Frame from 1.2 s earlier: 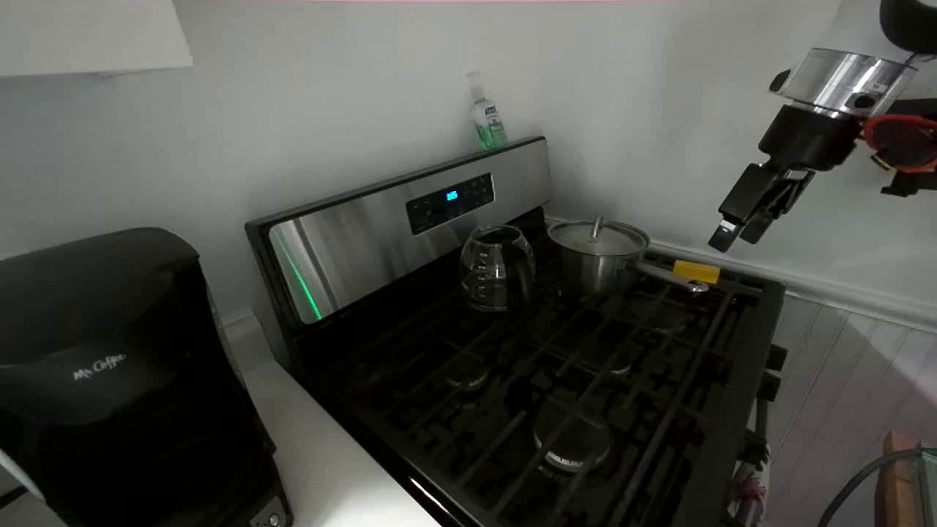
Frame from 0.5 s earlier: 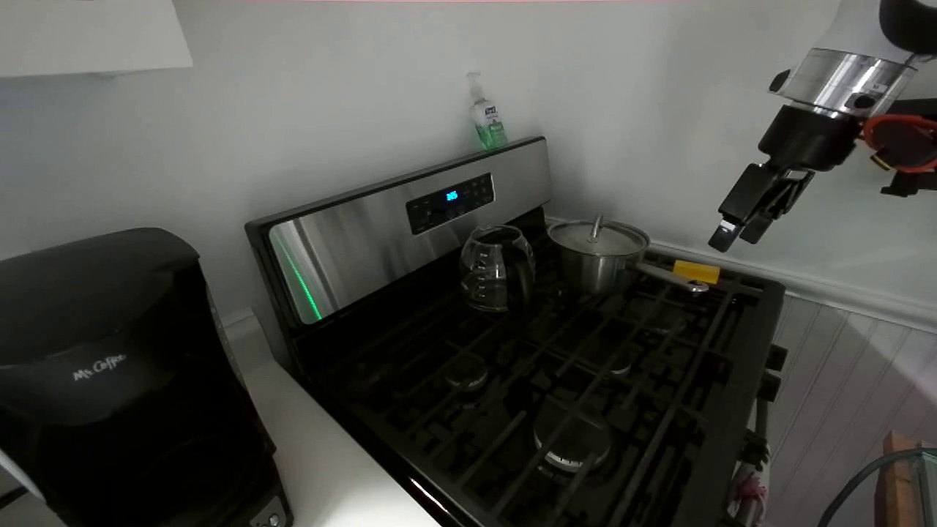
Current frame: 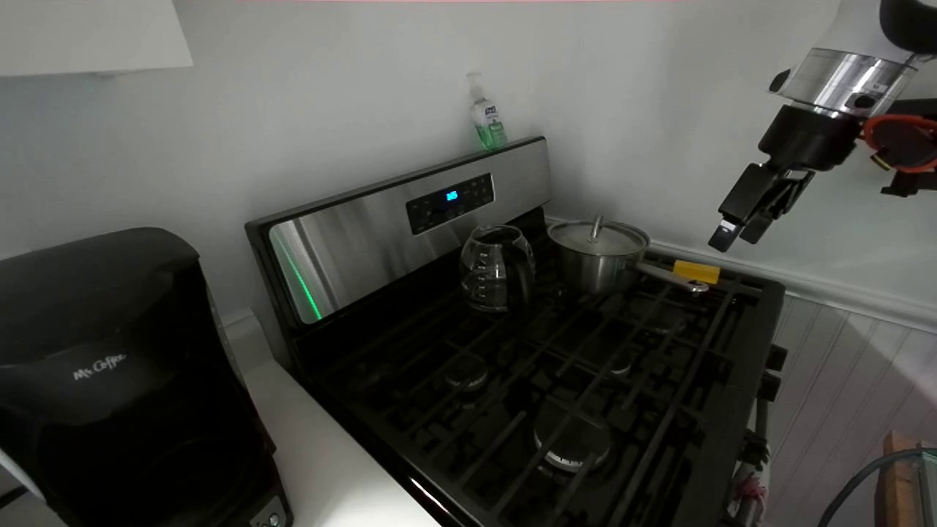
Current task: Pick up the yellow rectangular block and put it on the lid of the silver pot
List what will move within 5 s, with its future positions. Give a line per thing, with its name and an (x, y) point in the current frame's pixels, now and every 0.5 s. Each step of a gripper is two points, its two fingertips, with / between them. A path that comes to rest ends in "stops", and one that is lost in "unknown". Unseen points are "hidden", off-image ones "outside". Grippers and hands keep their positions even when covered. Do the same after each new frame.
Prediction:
gripper: (748, 240)/(719, 248) (751, 230)/(721, 237) (831, 201)/(807, 209) (832, 213)/(823, 230) (825, 213)/(818, 231) (817, 209)/(811, 229) (792, 230)/(803, 257) (781, 234)/(795, 260) (781, 233)/(796, 259) (767, 229)/(779, 257) (730, 244)/(736, 270)

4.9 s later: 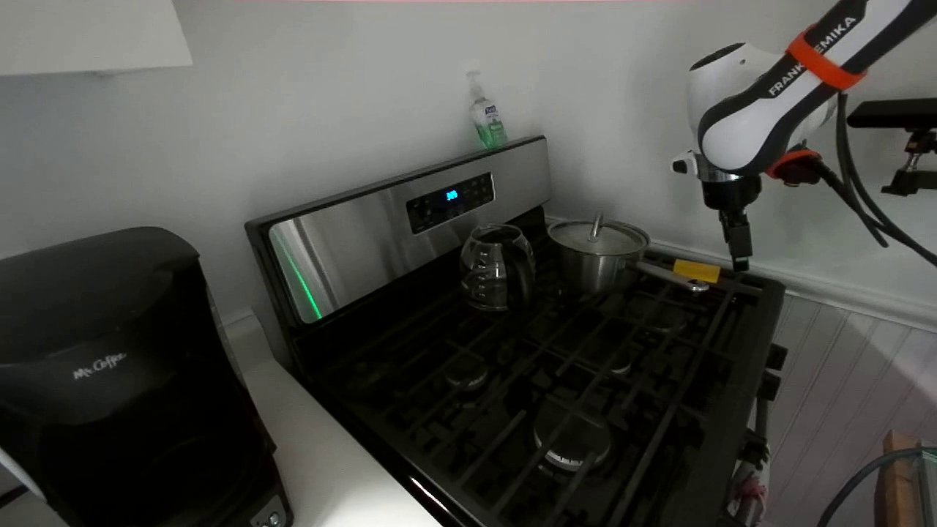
yellow rectangular block: (697, 272) (697, 272) (697, 272) (697, 272) (702, 263) (706, 231) (683, 215) (655, 237) (640, 240) (627, 242) (615, 243)
gripper: (734, 242)/(743, 269) (710, 249)/(706, 270) (706, 254)/(698, 273) (702, 272)/(698, 283) (703, 268)/(701, 274) (718, 222)/(716, 229) (679, 214)/(683, 222) (652, 237)/(659, 244) (638, 241)/(644, 248) (620, 236)/(626, 244) (615, 227)/(629, 245)

